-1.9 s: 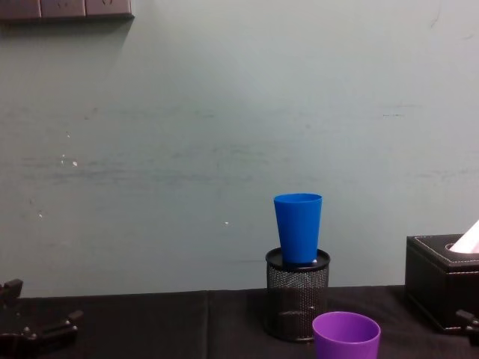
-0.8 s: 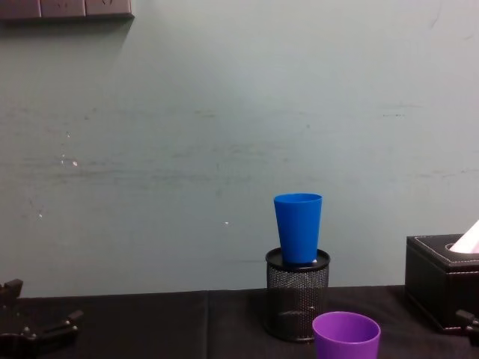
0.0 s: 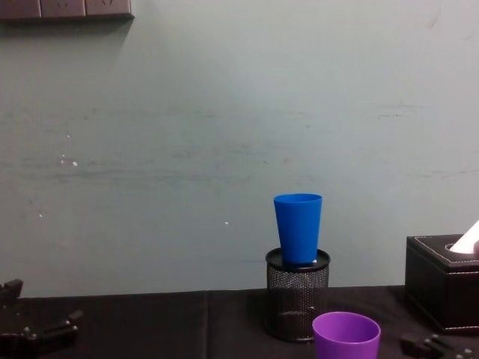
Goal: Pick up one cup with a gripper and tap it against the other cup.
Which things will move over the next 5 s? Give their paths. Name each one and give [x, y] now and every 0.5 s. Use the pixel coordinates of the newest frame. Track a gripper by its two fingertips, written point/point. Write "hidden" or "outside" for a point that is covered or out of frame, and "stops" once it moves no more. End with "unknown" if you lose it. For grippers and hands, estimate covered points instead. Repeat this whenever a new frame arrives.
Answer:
purple plastic cup: [345, 355] [342, 353] [339, 353] [339, 353] [335, 352] [335, 322] [338, 294] [339, 287] stops
robot's right gripper: outside/[399, 343] outside/[381, 335] outside/[357, 329] [297, 352]/[351, 326] [296, 349]/[343, 328] [295, 316]/[335, 298] [303, 275]/[343, 265] [303, 268]/[342, 259] stops

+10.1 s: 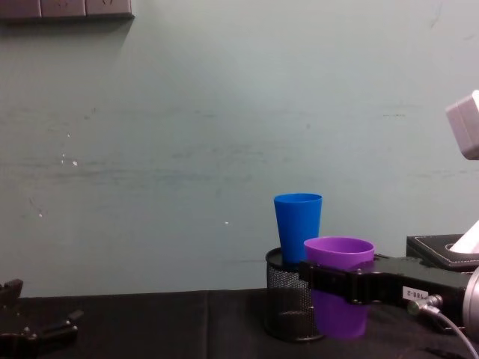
purple plastic cup: [339, 287] [339, 287] [331, 277] [316, 254] [312, 248] stops
robot's right gripper: [303, 269]/[343, 260] [303, 269]/[342, 260] [296, 259]/[335, 252] [285, 237]/[321, 234] [283, 231]/[318, 228] stops

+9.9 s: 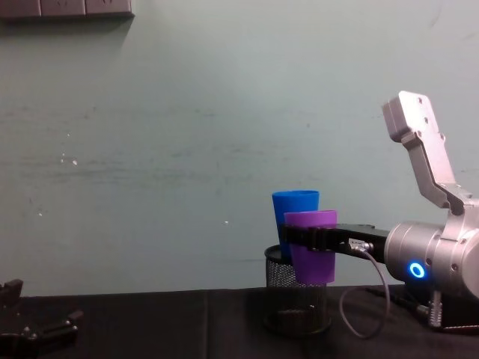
purple plastic cup: [312, 246] [312, 246] [312, 246] [312, 246] [312, 246] [312, 246] [321, 262] [331, 305] [341, 348] [350, 354] [354, 357]
robot's right gripper: [283, 230]/[318, 228] [283, 230]/[318, 228] [283, 230]/[318, 228] [283, 230]/[318, 228] [283, 230]/[318, 228] [283, 231]/[318, 228] [288, 244]/[326, 240] [301, 295]/[343, 285] [306, 337]/[348, 323] [306, 336]/[361, 319] [354, 234]/[417, 226]

